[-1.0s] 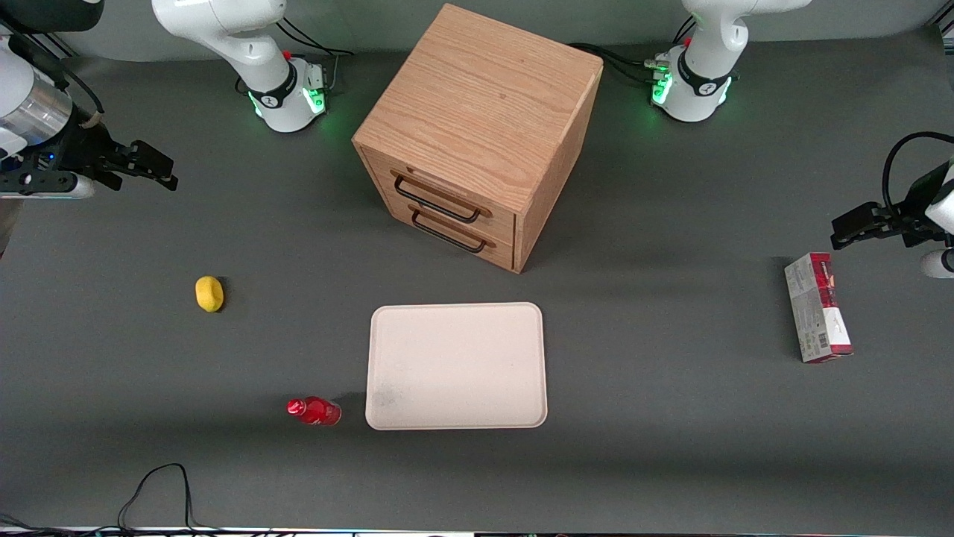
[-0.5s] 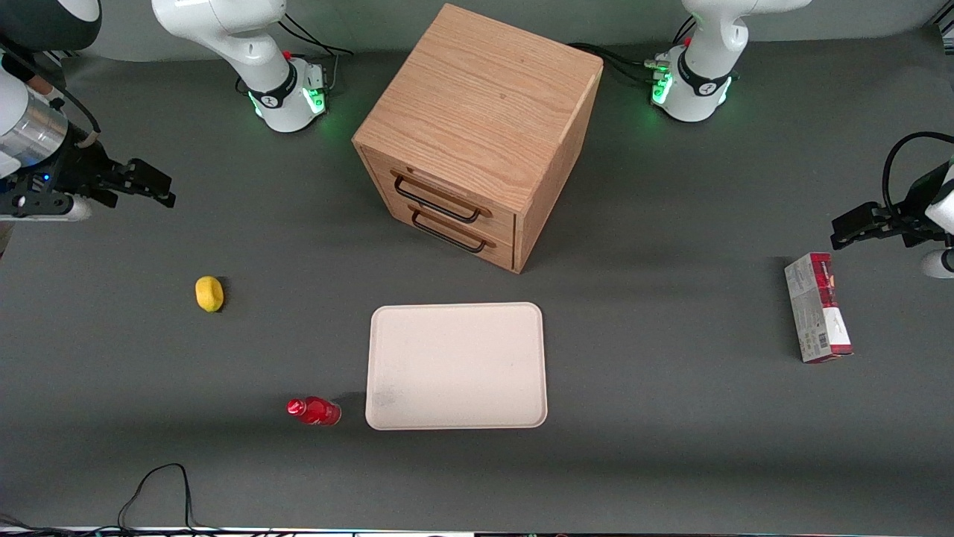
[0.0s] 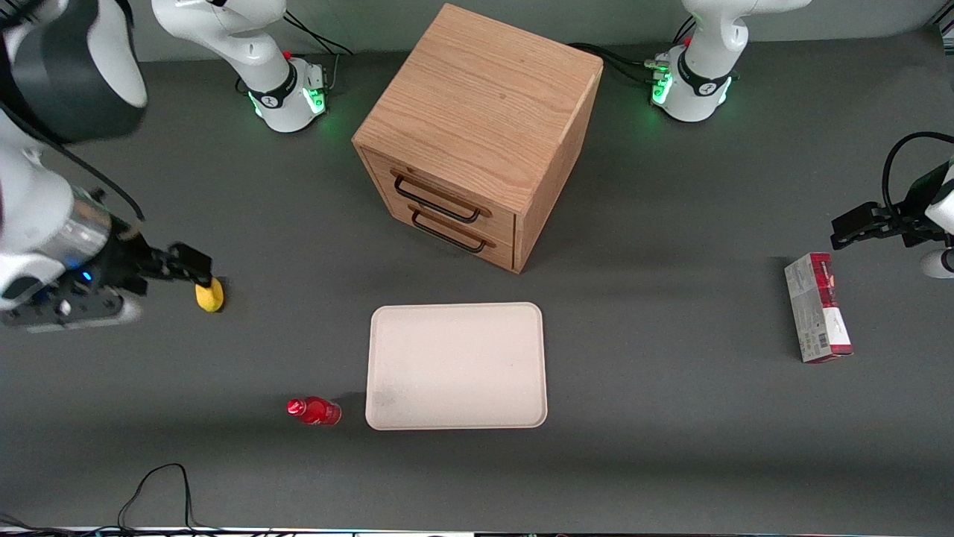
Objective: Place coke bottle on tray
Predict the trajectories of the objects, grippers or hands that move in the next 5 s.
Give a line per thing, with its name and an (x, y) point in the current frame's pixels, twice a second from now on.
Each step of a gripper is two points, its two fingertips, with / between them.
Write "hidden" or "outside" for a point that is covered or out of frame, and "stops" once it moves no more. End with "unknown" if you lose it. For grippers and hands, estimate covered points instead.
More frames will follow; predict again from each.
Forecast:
red coke bottle: (315, 410) (315, 410) (315, 410) (315, 410) (315, 410) (302, 412) (284, 380) (296, 353) (355, 364) (379, 388) (385, 395)
gripper: (149, 290)/(209, 284) (213, 378)/(267, 370) (271, 407)/(319, 399) (279, 407)/(323, 399) (292, 409)/(308, 405) (283, 411)/(298, 407) (230, 368)/(249, 364) (268, 341)/(287, 335) (333, 346)/(351, 339) (364, 380)/(380, 373) (359, 389)/(374, 383)

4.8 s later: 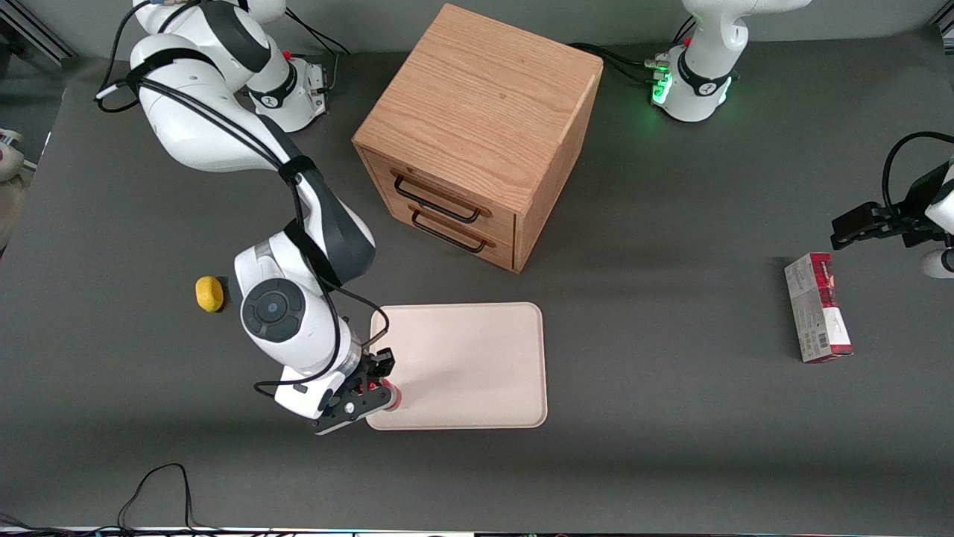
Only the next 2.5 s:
gripper: (362, 388)/(378, 381) (361, 389)/(376, 382) (357, 398)/(390, 385) (318, 385)/(367, 367) (196, 308)/(251, 302) (136, 238)/(187, 240)

